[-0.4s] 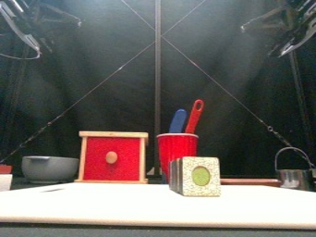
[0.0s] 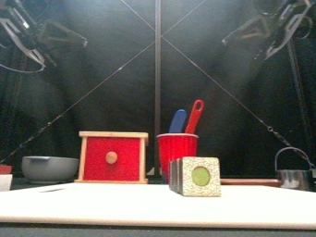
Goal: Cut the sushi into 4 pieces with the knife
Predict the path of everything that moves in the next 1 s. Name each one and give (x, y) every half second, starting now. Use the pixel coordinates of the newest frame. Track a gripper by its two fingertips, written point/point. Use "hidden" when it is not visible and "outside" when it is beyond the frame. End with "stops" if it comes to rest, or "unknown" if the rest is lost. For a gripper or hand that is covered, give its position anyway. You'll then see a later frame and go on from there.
left gripper: (86, 43)/(56, 66) (90, 46)/(60, 68) (89, 48)/(59, 70)
right gripper: (224, 42)/(255, 59) (186, 69)/(186, 81) (195, 104)/(188, 106)

